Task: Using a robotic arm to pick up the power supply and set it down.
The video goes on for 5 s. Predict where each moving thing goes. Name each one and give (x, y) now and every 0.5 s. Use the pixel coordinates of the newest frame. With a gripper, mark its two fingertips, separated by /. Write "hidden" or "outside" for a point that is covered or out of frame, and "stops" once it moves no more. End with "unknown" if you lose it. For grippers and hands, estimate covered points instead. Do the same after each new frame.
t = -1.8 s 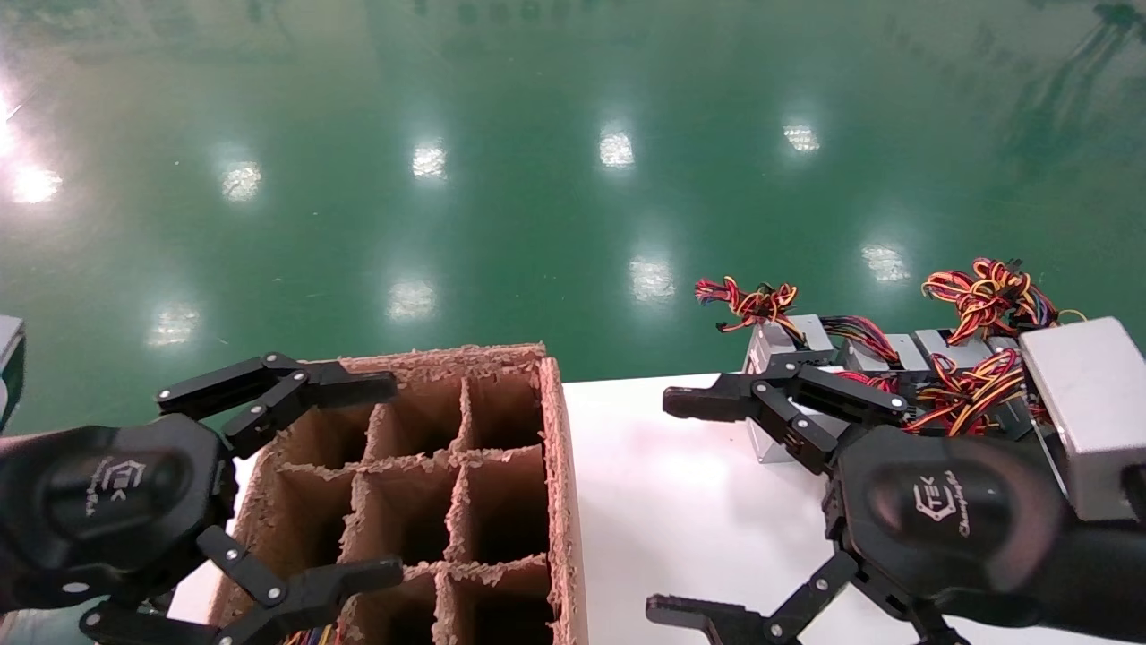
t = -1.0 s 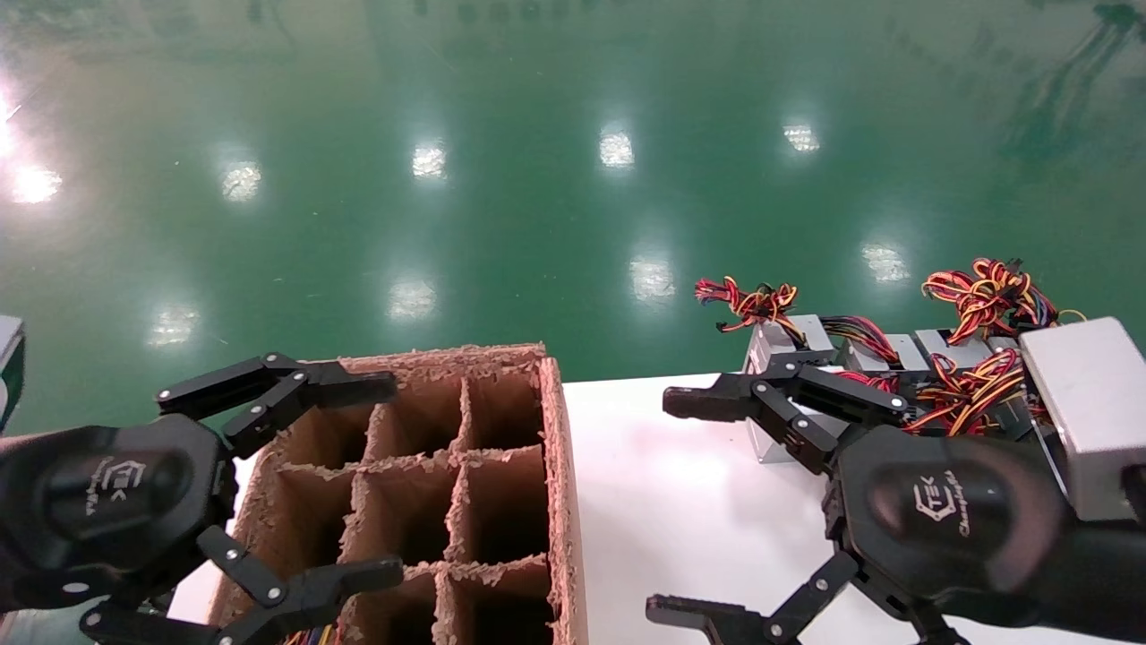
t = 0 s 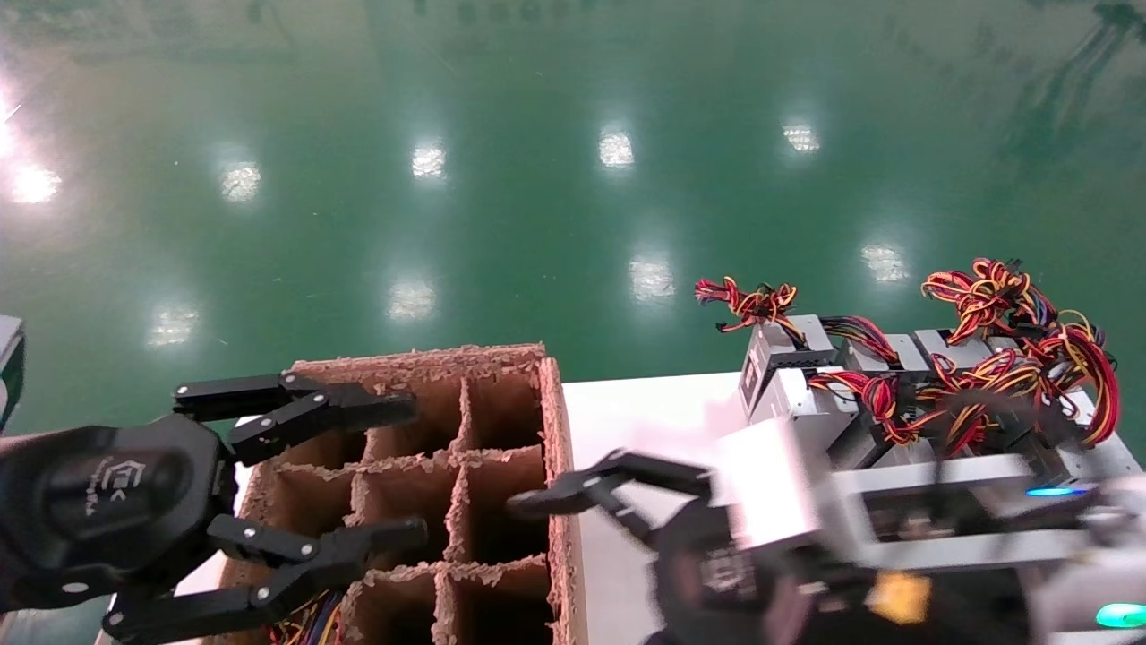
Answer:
grey power supply with coloured wires: hidden hidden hidden hidden hidden hidden hidden hidden hidden (389, 606) (524, 539)
robot's left gripper: (415, 540)/(410, 407) (429, 497)/(426, 438) (431, 472)/(431, 459) stops
robot's right gripper: outside/(546, 562) outside outside outside outside outside outside outside outside outside/(286, 620) (504, 462)/(512, 409)

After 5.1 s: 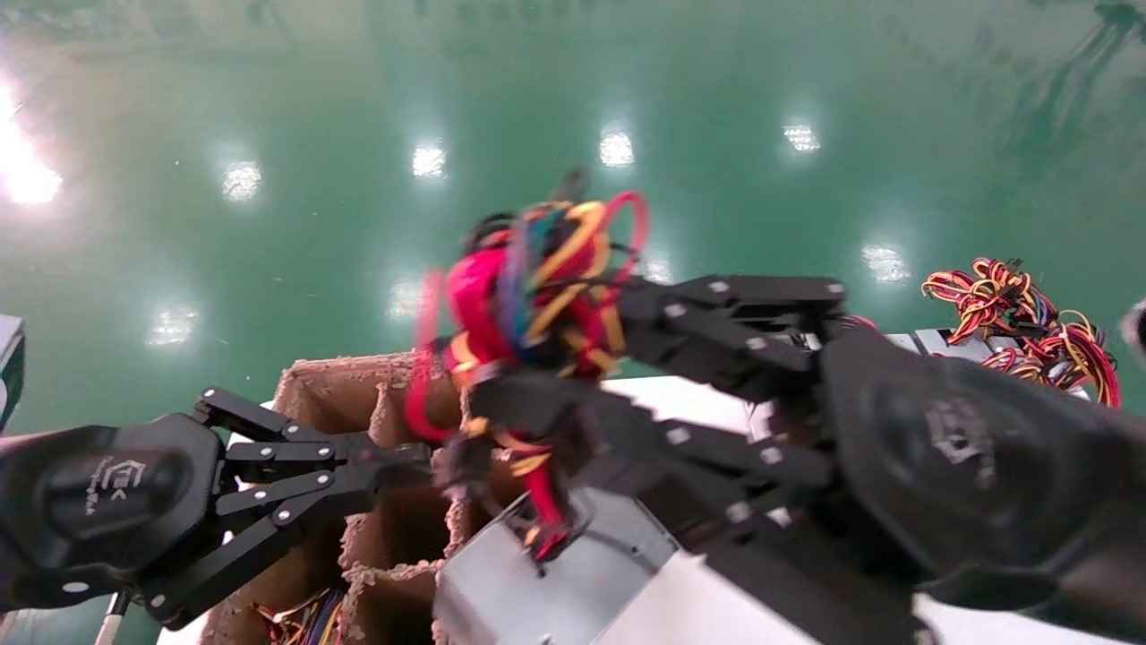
grey power supply with coloured wires: (552, 529) (693, 506) (772, 476) (789, 484) (817, 491) (863, 477) (851, 468) (843, 465) stops
robot's right gripper: (553, 436)/(560, 388) (753, 374)/(756, 341) (835, 360)/(841, 342) (830, 394)/(838, 383) (844, 422)/(853, 412) (880, 408)/(890, 399) (862, 386)/(872, 378) (855, 382)/(866, 374) (865, 363)/(885, 349) (829, 314)/(872, 280) (776, 349)/(826, 293)

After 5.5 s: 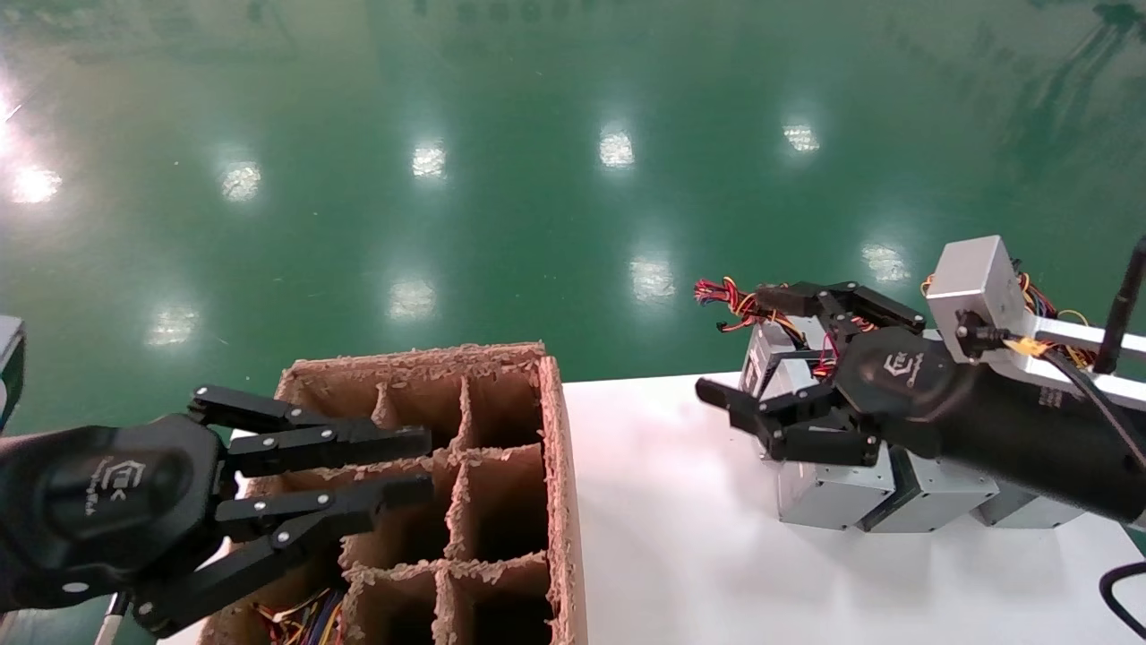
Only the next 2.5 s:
robot's left gripper: (431, 478)/(430, 454) (427, 509)/(422, 428) (409, 552)/(403, 400) (399, 568)/(394, 391) stops
robot's right gripper: (729, 401)/(771, 327) (696, 477)/(725, 374) (692, 600)/(698, 442) (697, 633)/(695, 459) (695, 621)/(696, 453) (695, 619)/(696, 452)

